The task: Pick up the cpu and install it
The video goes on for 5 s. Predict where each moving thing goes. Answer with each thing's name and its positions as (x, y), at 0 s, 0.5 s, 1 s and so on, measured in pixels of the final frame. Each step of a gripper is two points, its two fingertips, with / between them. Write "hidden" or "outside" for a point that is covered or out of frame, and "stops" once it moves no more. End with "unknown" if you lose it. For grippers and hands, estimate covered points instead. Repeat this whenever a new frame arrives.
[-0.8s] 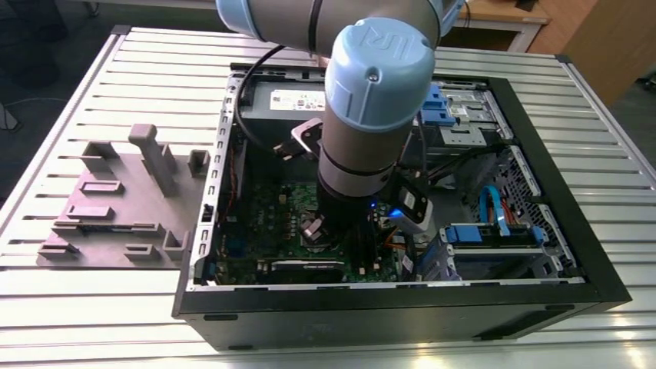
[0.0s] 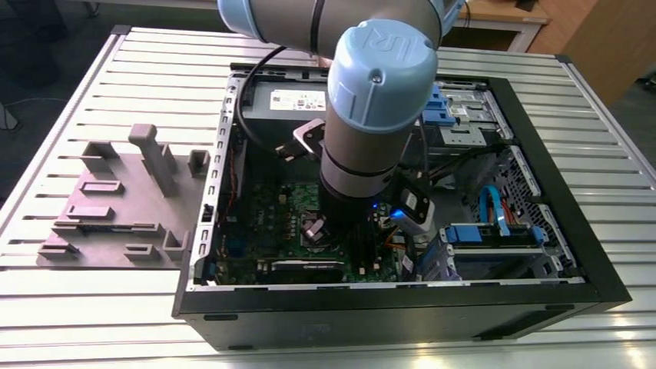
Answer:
gripper: (344, 242)/(343, 242) (344, 243)/(343, 243) (344, 244)/(343, 244) (344, 244)/(343, 244) (344, 243)/(344, 243) (344, 240)/(344, 240) (344, 239)/(344, 239) (343, 238)/(343, 238) (337, 237)/(337, 237) (333, 237)/(332, 237) (333, 233)/(333, 233)

